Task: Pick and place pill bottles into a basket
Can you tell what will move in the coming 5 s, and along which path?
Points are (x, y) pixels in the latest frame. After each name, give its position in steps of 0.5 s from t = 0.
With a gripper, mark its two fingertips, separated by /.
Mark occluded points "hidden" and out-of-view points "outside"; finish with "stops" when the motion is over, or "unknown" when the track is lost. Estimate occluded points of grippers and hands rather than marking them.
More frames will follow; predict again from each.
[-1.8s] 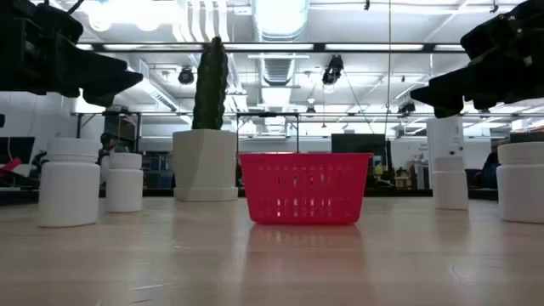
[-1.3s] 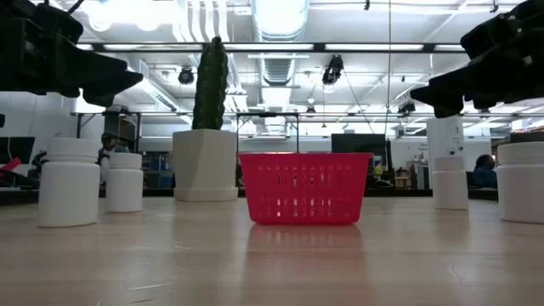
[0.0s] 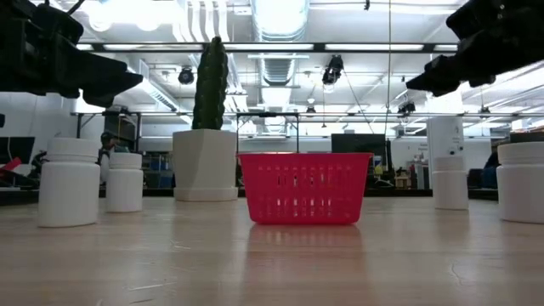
robot's right gripper: (422, 74)/(407, 82) (424, 86)/(410, 95) (428, 122)/(414, 128) (434, 150)/(419, 153) (440, 162)/(425, 166) (443, 168)/(427, 172) (445, 173)/(430, 176) (447, 175)/(433, 179) (447, 176)/(433, 179) (450, 182)/(437, 185) (459, 199)/(444, 200)

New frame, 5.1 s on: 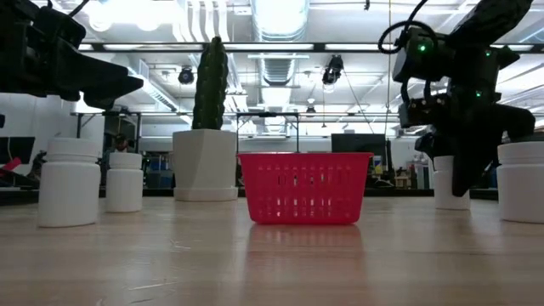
white pill bottle: (451, 183) (451, 183) (450, 183) (438, 168) (406, 129) (371, 108) (344, 111) (330, 119) (324, 131) (330, 140) (333, 145)
robot's right gripper: (456, 194)/(441, 195) (453, 189)/(439, 190) (450, 189)/(439, 190) (447, 185)/(437, 186) (396, 124)/(388, 128) (371, 104)/(362, 110) (339, 113)/(329, 117) (330, 120)/(319, 124) (324, 140)/(313, 141) (332, 147)/(321, 149) (333, 151)/(322, 152)

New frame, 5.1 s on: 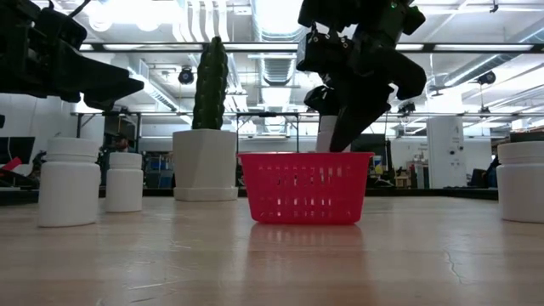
white pill bottle: (333, 145) (335, 148) (341, 163) (346, 173) (347, 182) stops
red plastic basket: (307, 188) (307, 188) (315, 187) (321, 187) stops
robot's right gripper: (332, 151)/(321, 152) (334, 154)/(322, 155) (338, 176)/(326, 176) (349, 179)/(334, 178) (351, 179)/(333, 178) (343, 163)/(326, 164) (321, 138)/(306, 140) (314, 133)/(299, 136) (293, 117)/(280, 124) (287, 75)/(276, 83) (328, 48)/(315, 57)

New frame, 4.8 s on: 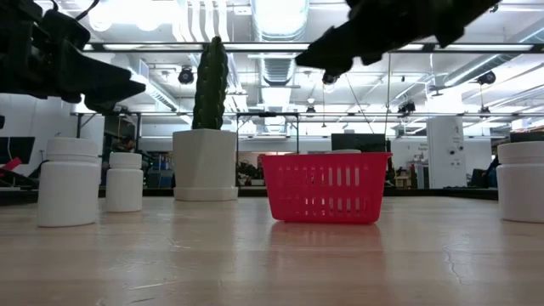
robot's left gripper: (143, 96)/(130, 88) (147, 100)/(134, 93) (158, 108)/(146, 103) (188, 103)/(177, 100) (195, 97)/(181, 93) (187, 104)/(165, 96) (177, 136)/(151, 132) (160, 179)/(132, 182) (156, 177)/(127, 179) (151, 179)/(122, 180) (149, 180)/(123, 181)
robot's right gripper: (311, 49)/(299, 59) (339, 44)/(329, 53) (343, 56)/(333, 64) stops

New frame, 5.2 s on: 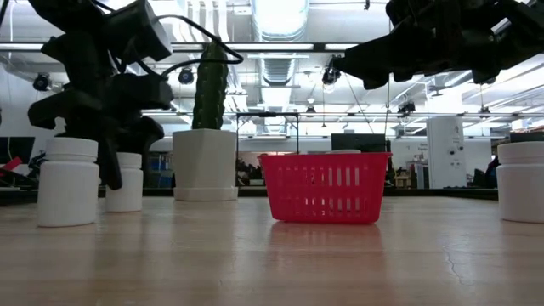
white pill bottle: (125, 183) (133, 175) (156, 140) (191, 124) (217, 112) (243, 91) (277, 106) (293, 109) (302, 119) (305, 139) (307, 156)
robot's left gripper: (144, 181)/(122, 182) (147, 174)/(134, 174) (171, 142)/(159, 138) (214, 130)/(203, 127) (231, 115)/(221, 112) (253, 94)/(244, 91) (284, 113)/(275, 111) (302, 113)/(294, 112) (306, 125)/(297, 125) (312, 141)/(304, 142) (310, 156)/(302, 159)
robot's right gripper: (344, 55)/(333, 64) (344, 55)/(333, 64) (343, 55)/(333, 64) (343, 53)/(333, 62) (370, 33)/(357, 45) (391, 26)/(375, 40) (397, 14)/(379, 29) (400, 12)/(381, 27) stops

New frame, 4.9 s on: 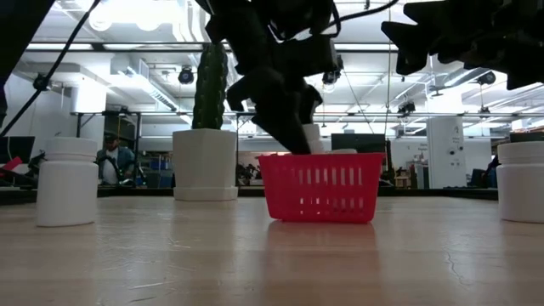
white pill bottle: (307, 156) (306, 157) (306, 159) (307, 159) (308, 158) (309, 162) (309, 171) (309, 181) stops
robot's left gripper: (311, 155)/(304, 158) (311, 156)/(303, 159) (310, 155)/(303, 160) (311, 154)/(305, 159) (312, 152)/(307, 158) (310, 153)/(305, 158) (308, 153)/(302, 159) (308, 151)/(302, 160) (306, 119)/(299, 124) (262, 84)/(240, 77) (207, 77)/(162, 62)

